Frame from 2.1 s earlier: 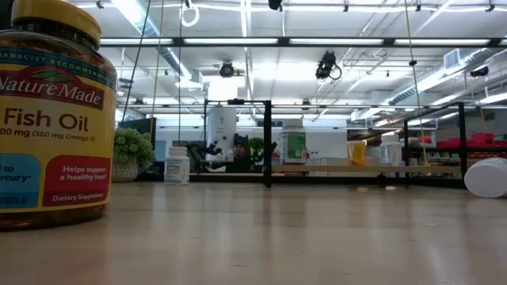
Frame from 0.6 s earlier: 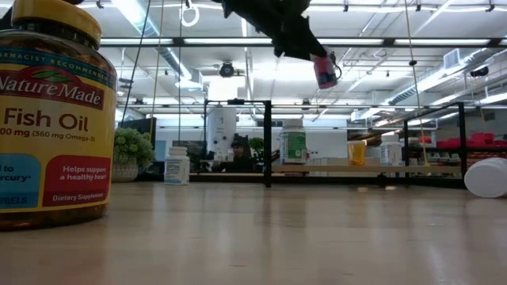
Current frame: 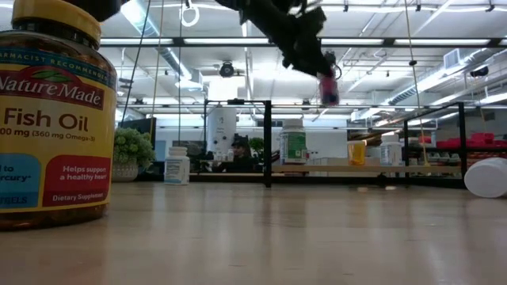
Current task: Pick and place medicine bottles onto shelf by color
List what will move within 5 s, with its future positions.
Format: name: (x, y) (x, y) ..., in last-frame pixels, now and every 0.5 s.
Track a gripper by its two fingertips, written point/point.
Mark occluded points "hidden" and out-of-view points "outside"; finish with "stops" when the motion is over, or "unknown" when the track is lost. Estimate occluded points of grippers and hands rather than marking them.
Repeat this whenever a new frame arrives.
pink medicine bottle: (328, 87) (330, 123) (336, 137) (329, 147) stops
robot's left gripper: (325, 78)/(331, 75) (329, 112)/(335, 112) (334, 123)/(340, 124) (328, 135)/(334, 137) (329, 133)/(336, 135) (327, 135)/(336, 136) (325, 137)/(334, 137) (325, 131)/(336, 130) (301, 104)/(310, 100) (289, 23)/(295, 14) (245, 16)/(245, 16)
robot's right gripper: outside outside outside outside outside outside outside outside outside (398, 7)/(398, 7) (346, 115)/(346, 115)

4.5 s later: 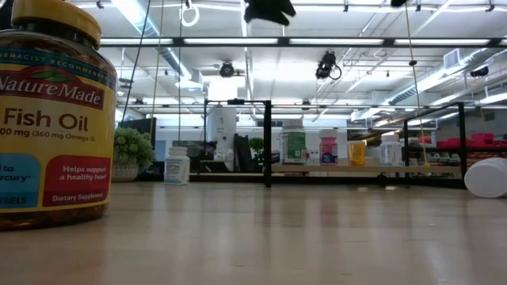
robot's left gripper: (289, 23)/(295, 14) (245, 16)/(245, 16) (217, 21)/(217, 20) (210, 23)/(210, 22) stops
robot's right gripper: (398, 7)/(398, 7) (346, 115)/(346, 115) (324, 141)/(324, 141) (325, 144)/(325, 144) (330, 146)/(330, 146) (331, 147)/(331, 147) (329, 157)/(329, 157) (329, 156)/(329, 156) (330, 154)/(330, 154) (331, 153)/(331, 153) (317, 146)/(317, 146)

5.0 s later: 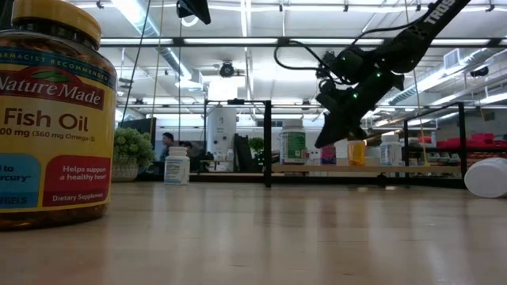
robot's left gripper: (208, 22)/(208, 22) (209, 22)/(209, 22) (212, 20)/(212, 19) (213, 18)/(213, 17) (212, 18)/(212, 17) (210, 19)/(210, 18) (210, 19)/(210, 18) (211, 38)/(211, 34) (184, 107)/(186, 102) (184, 136)/(178, 139) (176, 149)/(168, 153)
robot's right gripper: (317, 146)/(317, 146) (301, 128)/(301, 128) (300, 128)/(300, 128) (300, 129)/(300, 129) (293, 136)/(293, 136) (290, 137)/(290, 137) (291, 128)/(291, 128) (337, 103)/(337, 103) (375, 66)/(375, 66) (387, 49)/(392, 59) (387, 48)/(392, 60)

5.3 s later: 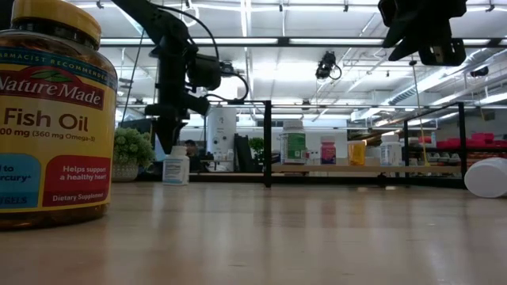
white bottle with light blue label: (176, 166) (184, 166) (184, 166) (184, 166) (184, 166) (183, 166) (181, 166) (180, 162) (202, 134) (253, 80) (301, 31)
robot's left gripper: (172, 151)/(168, 153) (182, 143)/(181, 143) (186, 129)/(186, 129) (189, 130)/(187, 130) (193, 130)/(176, 129) (193, 144)/(176, 145) (190, 154)/(173, 156) (185, 156)/(176, 157) (211, 123)/(203, 122) (252, 73)/(251, 66) (295, 28)/(298, 10)
robot's right gripper: (387, 48)/(392, 60) (389, 47)/(394, 59) (389, 47)/(394, 59) (389, 47)/(394, 59) (383, 51)/(387, 62) (381, 52)/(385, 63) (382, 51)/(386, 62) (382, 51)/(386, 62) (382, 51)/(386, 62) (395, 42)/(398, 54) outside/(366, 15)

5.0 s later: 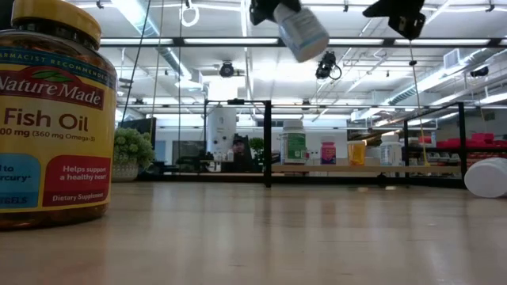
white bottle with light blue label: (301, 31) (304, 23) (302, 24) (299, 27) (301, 35) (308, 58) (319, 99) (311, 124) (302, 137) (302, 142) (302, 145)
robot's left gripper: (295, 28)/(298, 10) (297, 20)/(300, 1) (296, 20)/(295, 2) (299, 17)/(297, 0) (281, 37)/(279, 22) (245, 39)/(245, 27) (225, 46)/(227, 37) (215, 50)/(217, 41) (209, 52)/(211, 44) stops
robot's right gripper: outside/(366, 15) (325, 1)/(325, 34) (301, 13)/(305, 43) (301, 8)/(302, 29) (304, 17)/(305, 35) (304, 40)/(312, 51) (320, 90)/(331, 99) (303, 123)/(315, 129) (301, 130)/(312, 135) (299, 133)/(310, 138) (298, 134)/(311, 141)

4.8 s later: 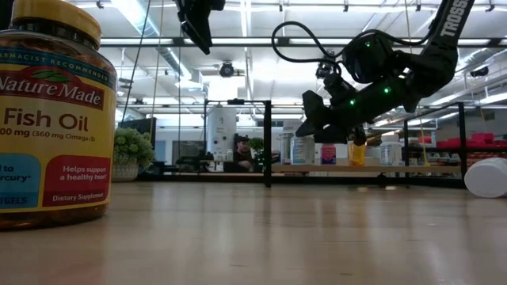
robot's left gripper: (208, 53)/(211, 46) (208, 53)/(210, 46) (208, 53)/(210, 46) (208, 53)/(211, 46) (206, 53)/(209, 46) (202, 52)/(205, 43) (195, 51)/(194, 37) outside outside (83, 34)/outside (84, 51)/outside
robot's right gripper: (298, 134)/(311, 141) (297, 135)/(309, 142) (296, 134)/(308, 141) (296, 135)/(308, 142) (285, 119)/(299, 129) (297, 111)/(313, 120) (310, 67)/(321, 91) (341, 13)/(345, 60) outside/(375, 53) outside/(420, 42) outside/(453, 25)

